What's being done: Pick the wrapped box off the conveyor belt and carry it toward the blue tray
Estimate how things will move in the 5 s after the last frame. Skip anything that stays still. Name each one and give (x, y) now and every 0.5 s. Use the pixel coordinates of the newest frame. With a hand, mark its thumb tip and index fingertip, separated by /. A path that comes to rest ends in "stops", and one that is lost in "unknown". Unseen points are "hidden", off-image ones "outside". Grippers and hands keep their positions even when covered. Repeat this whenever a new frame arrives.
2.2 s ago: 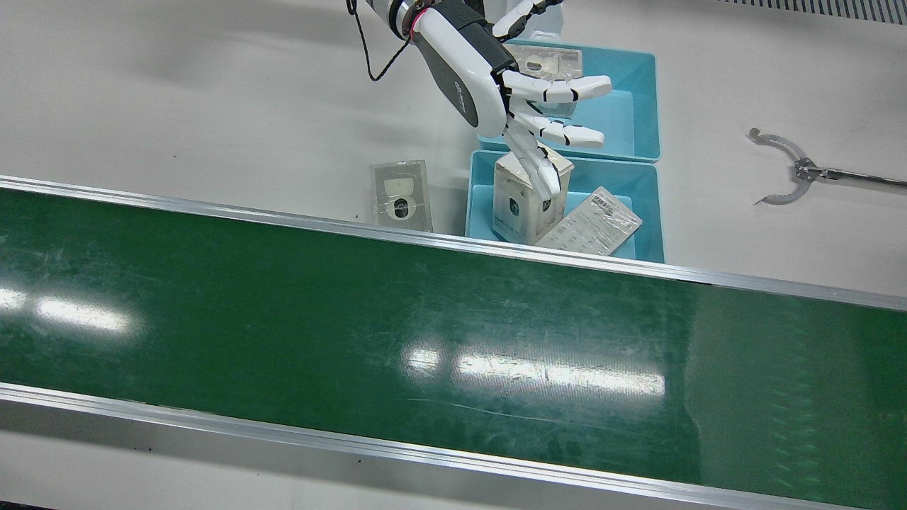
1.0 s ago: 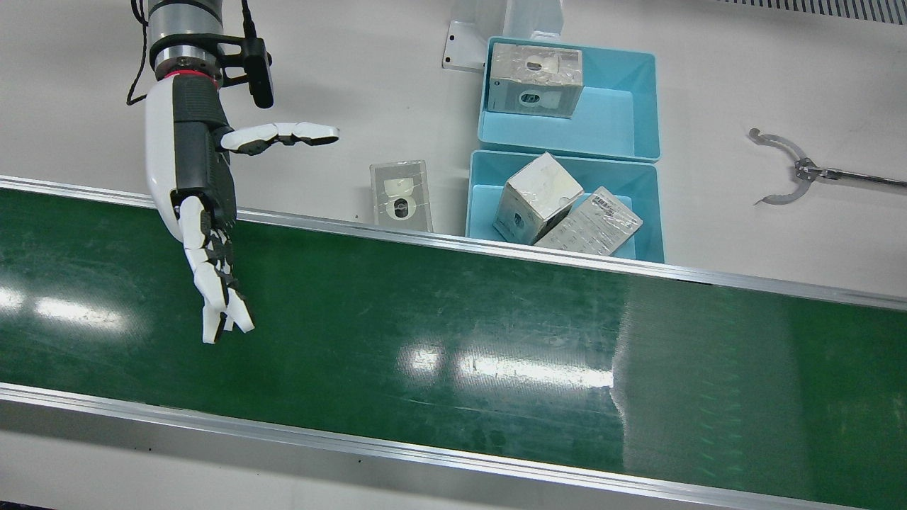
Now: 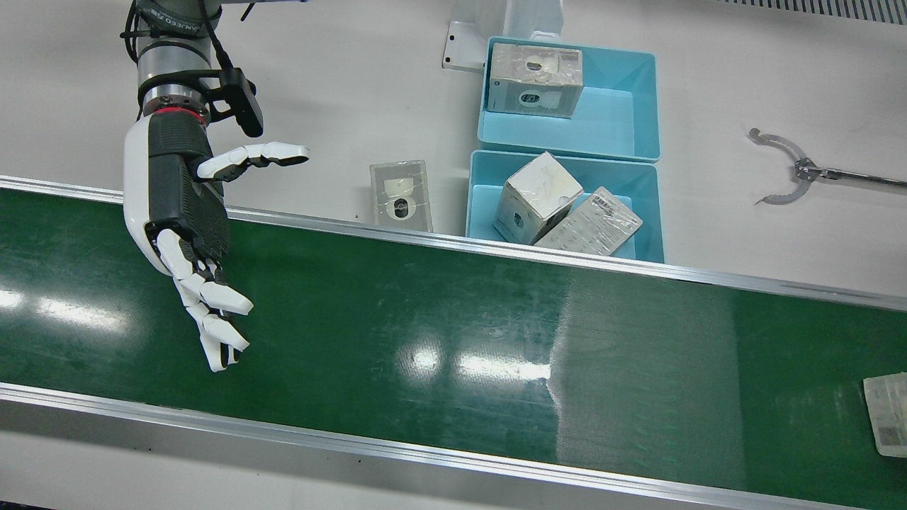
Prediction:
large plastic-wrapped white box: (891, 414) (881, 408) (869, 402) (853, 394) (835, 389) (814, 383) (780, 378) (746, 373) (711, 368) (675, 363) (639, 358)
white five-fingered robot hand: (308, 153)/(252, 306) (306, 176)/(253, 301) (306, 192)/(259, 292) (310, 194)/(264, 277) (312, 192)/(257, 257) (312, 192)/(251, 240) (303, 193)/(250, 236) (295, 195)/(250, 232) (282, 202)/(235, 257) (265, 213)/(210, 301) (248, 224)/(186, 344)

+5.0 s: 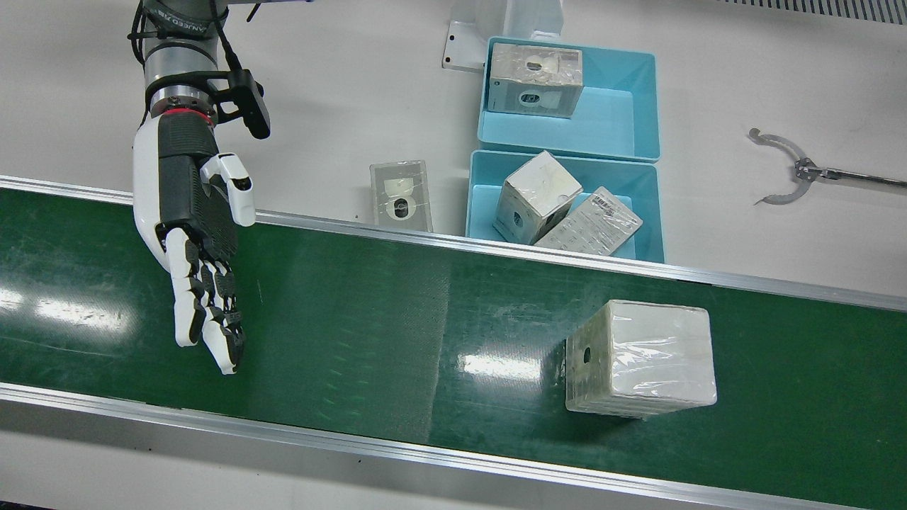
large plastic-wrapped white box: (639, 358) (603, 353) (565, 347) (528, 342) (489, 337) (451, 331) (414, 327) (376, 322) (337, 317) (305, 313) (300, 296)
white five-fingered robot hand: (248, 224)/(186, 344) (285, 194)/(222, 367) (302, 182)/(234, 372) (315, 173)/(239, 372) (315, 181)/(233, 364) (312, 194)/(225, 354) (306, 211)/(225, 362) (313, 219)/(239, 365) (323, 225)/(256, 367) (322, 234)/(261, 365) (319, 229)/(272, 348)

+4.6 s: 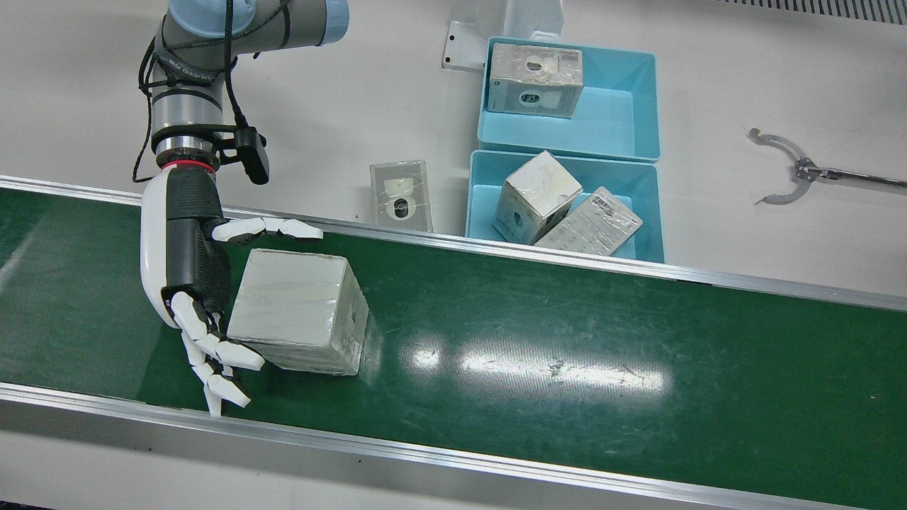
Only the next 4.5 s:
large plastic-wrapped white box: (299, 312) (300, 292) (315, 262) (388, 192) (462, 123) (524, 72) (569, 50) hidden hidden (621, 123)
white five-fingered robot hand: (322, 235)/(262, 364) (318, 228)/(275, 344) (326, 208)/(301, 314) (384, 135)/(380, 250) (442, 62)/(460, 186) (490, 15)/(527, 124) (525, 6)/(574, 64) (582, 2)/(632, 25) (621, 0)/(673, 6) (623, 0)/(686, 12)

